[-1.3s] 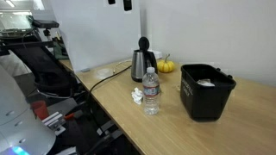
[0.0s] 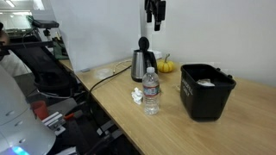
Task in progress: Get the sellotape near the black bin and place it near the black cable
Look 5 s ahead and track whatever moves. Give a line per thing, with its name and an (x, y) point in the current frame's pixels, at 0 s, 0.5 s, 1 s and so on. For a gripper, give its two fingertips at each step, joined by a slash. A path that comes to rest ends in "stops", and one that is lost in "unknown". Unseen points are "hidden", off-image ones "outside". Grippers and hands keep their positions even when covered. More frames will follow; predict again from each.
gripper: (157, 31)/(150, 23) (158, 34)/(151, 26) (159, 36)/(154, 27) (168, 53)/(168, 43) (166, 71)/(170, 62) (166, 71)/(170, 62) (166, 73)/(173, 66) (168, 76)/(177, 69) (170, 82)/(178, 75) (169, 88)/(178, 81) (172, 90)/(179, 84)

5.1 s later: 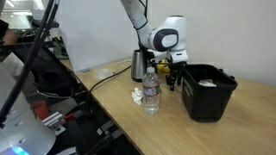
roll of clear sellotape: (178, 88) (179, 88) (179, 82) (171, 70) (155, 72) (138, 75) (124, 79) (123, 85) (123, 88) (122, 88) (120, 89)
gripper: (172, 90)/(179, 85) (175, 89)/(178, 86) (176, 82)/(179, 80) (168, 70)/(171, 67) (155, 66)/(158, 63) (134, 73)/(137, 70) (121, 79)/(123, 76) (119, 79)/(121, 76) (118, 90)/(120, 87) (117, 90)/(122, 83) (117, 79)/(123, 70)

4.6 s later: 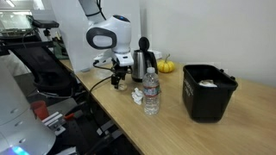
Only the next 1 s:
gripper: (117, 89)/(123, 81) (116, 78)/(122, 69) (113, 74)/(119, 64)

